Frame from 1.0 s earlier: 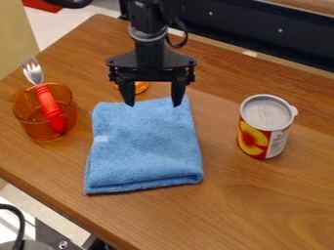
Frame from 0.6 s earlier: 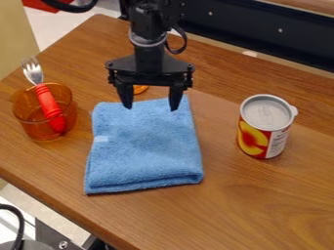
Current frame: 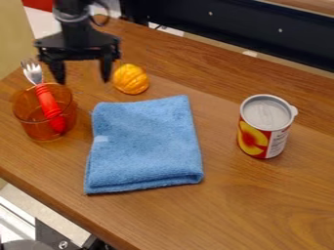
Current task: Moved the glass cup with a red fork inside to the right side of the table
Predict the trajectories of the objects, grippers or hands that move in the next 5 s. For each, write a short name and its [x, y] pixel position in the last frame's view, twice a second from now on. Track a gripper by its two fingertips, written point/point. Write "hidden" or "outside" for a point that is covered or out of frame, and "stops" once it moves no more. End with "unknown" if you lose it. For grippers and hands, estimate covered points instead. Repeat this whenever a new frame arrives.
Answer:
orange glass cup: [45, 111] [45, 111] [45, 111] [45, 111] [48, 111] [50, 112] [61, 105] [84, 89] [108, 73] [136, 66] [167, 65]
red-handled fork: [45, 96] [45, 96] [45, 96] [45, 96] [46, 96] [47, 97] [58, 91] [85, 76] [112, 60] [142, 53] [175, 50]
black robot gripper: [61, 84]/[106, 82] [41, 87]/[83, 83] [47, 93]/[87, 87] [53, 98]/[88, 89] [61, 100]/[86, 93] [69, 101]/[83, 96] [83, 98]/[91, 95] [105, 89]/[113, 88] [127, 79]/[135, 81] [156, 75]/[164, 78] [188, 74]/[196, 77]

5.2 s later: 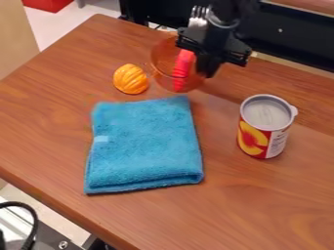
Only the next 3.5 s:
orange glass cup: [179, 64] [191, 72] [202, 80] [207, 85] [209, 88] [210, 91] stops
red-handled fork: [188, 49] [197, 55] [207, 61] [211, 67] [211, 71] [211, 76] [211, 79] [211, 79]
black robot gripper: [201, 74]/[209, 77] [213, 79]/[221, 81] [225, 83]/[234, 84] [227, 82]/[241, 82] [222, 77]/[246, 75] [217, 72]/[251, 68] [197, 71]/[237, 68] [155, 75]/[197, 78]

